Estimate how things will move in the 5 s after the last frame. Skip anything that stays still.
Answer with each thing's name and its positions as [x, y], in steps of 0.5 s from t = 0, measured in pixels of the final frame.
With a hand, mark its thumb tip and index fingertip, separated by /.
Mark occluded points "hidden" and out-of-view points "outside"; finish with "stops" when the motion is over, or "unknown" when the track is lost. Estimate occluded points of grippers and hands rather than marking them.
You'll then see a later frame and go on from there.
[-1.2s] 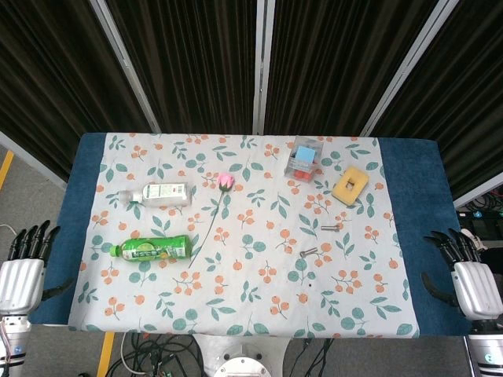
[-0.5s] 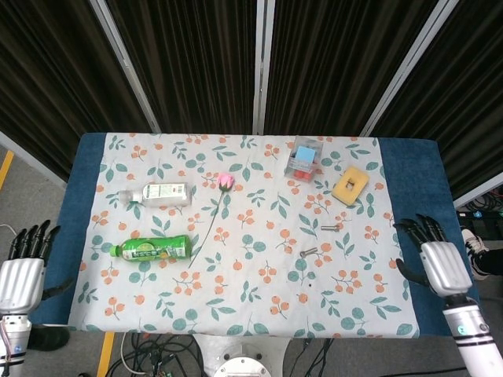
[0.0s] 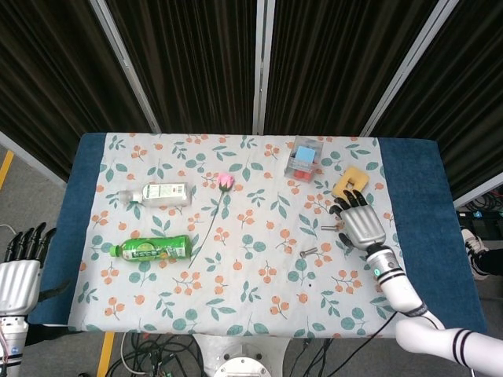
silver metal bolt: [330, 228] [330, 228] [330, 228] [322, 225] [317, 219] [316, 215] [316, 215] [315, 217] [315, 218] hidden hidden
right robot hand: [340, 234]/[331, 212] [327, 233]/[320, 217] [325, 232]/[319, 221] [321, 230]/[317, 224] [315, 221]/[312, 216] [315, 218]/[312, 213] [316, 218]/[312, 211] [317, 217]/[312, 198] [321, 229]/[313, 209] [319, 246]/[309, 232] [316, 252]/[308, 242]

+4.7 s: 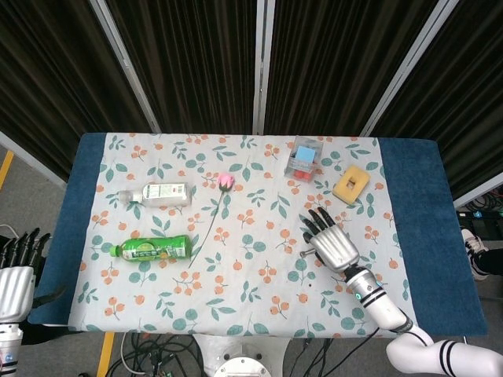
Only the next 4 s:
silver metal bolt: [308, 252] [308, 252] [308, 252] [309, 248] hidden hidden hidden hidden [303, 241]
right robot hand: [316, 251]/[307, 240] [316, 253]/[309, 243] [314, 252]/[308, 245] [314, 249]/[307, 240] [306, 243]/[299, 238] [301, 244]/[292, 241] [301, 245]/[292, 243] [302, 246]/[288, 239] [321, 249]/[305, 224]

